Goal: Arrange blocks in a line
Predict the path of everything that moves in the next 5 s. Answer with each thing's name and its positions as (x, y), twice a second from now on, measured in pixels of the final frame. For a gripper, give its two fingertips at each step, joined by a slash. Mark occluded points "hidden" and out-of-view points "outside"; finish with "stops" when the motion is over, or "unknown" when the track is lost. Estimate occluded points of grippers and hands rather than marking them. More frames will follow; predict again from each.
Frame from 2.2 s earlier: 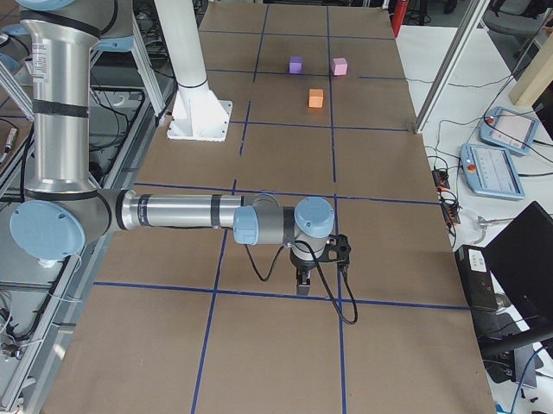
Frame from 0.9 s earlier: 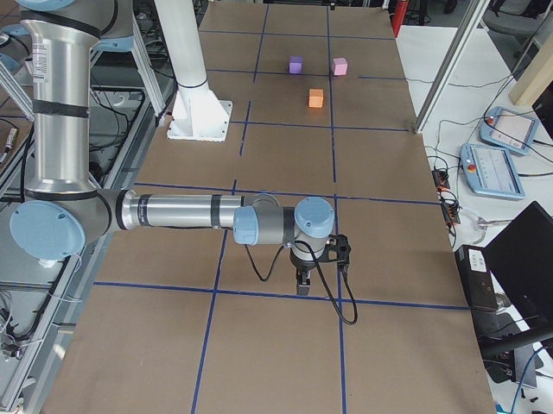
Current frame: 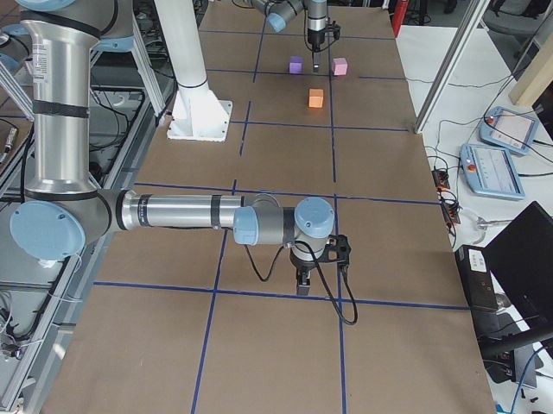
orange block: (315, 98) (315, 98) (315, 98) (315, 98) (315, 98) (316, 98) (317, 97) (320, 92) (319, 66) (319, 57) (319, 60)
robot's left gripper: (312, 64)/(312, 73) (311, 80)/(311, 90) (315, 84)/(314, 95) (318, 85)/(317, 97) (317, 87)/(316, 98) (315, 90)/(314, 101) (312, 93)/(311, 104) (316, 90)/(316, 96) (314, 63)/(314, 69) (314, 54)/(314, 59) (316, 58)/(315, 63)

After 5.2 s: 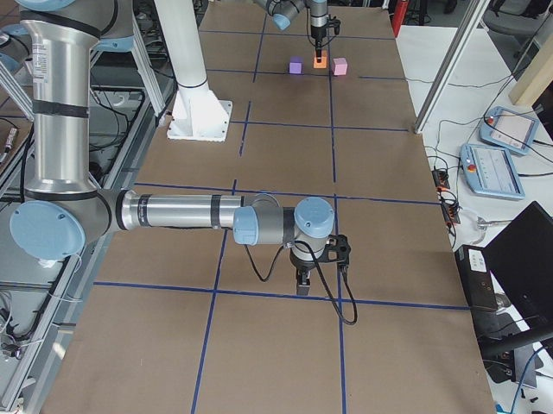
robot's left gripper: (315, 59)/(315, 64) (314, 61)/(314, 66) (315, 63)/(315, 68) (315, 63)/(315, 68) (315, 61)/(314, 69) (317, 58)/(316, 67) (332, 37)/(329, 46) (337, 3)/(333, 12) outside/(323, 0) outside outside/(313, 2)

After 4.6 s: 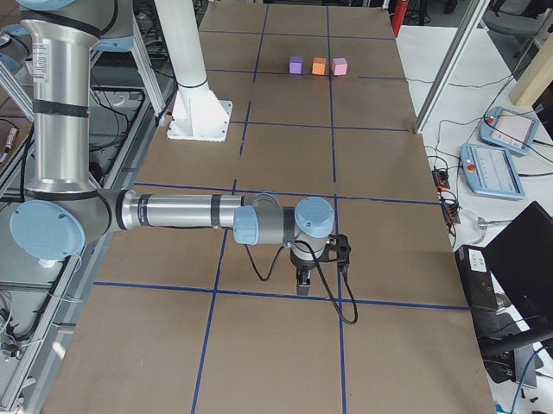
robot's left gripper: outside/(317, 0) outside/(311, 3) stops

